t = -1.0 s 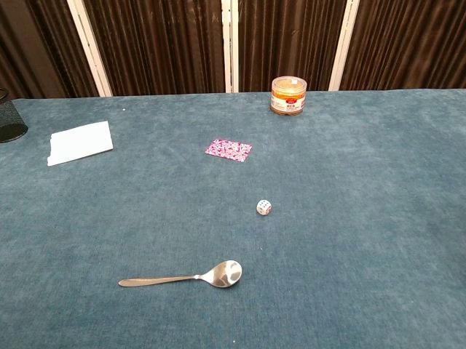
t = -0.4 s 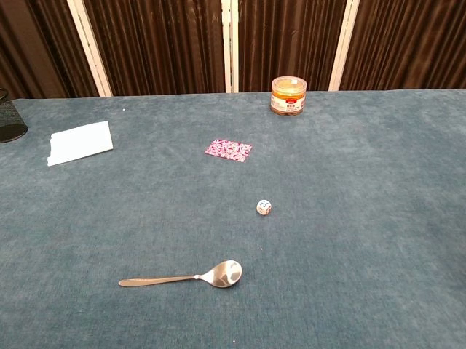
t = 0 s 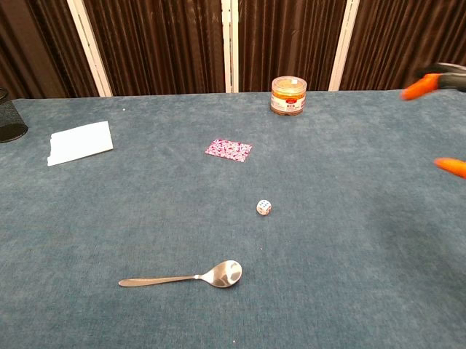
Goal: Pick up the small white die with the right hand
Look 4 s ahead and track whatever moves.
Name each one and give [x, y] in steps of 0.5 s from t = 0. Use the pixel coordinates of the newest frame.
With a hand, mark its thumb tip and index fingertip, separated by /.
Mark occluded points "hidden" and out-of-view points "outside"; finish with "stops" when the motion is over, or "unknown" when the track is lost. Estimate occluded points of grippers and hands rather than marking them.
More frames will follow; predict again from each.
small white die: [264, 207] [264, 207] [264, 207] [264, 207] [264, 207] [266, 208] [268, 195] [294, 165] [331, 147]
right robot hand: [435, 161]/[403, 96] [328, 183]/[306, 146] [282, 200]/[265, 173] [270, 210]/[257, 190] [264, 217]/[255, 203] [265, 214]/[257, 207] [267, 201]/[259, 195] [297, 162]/[287, 152] [342, 130]/[327, 115]

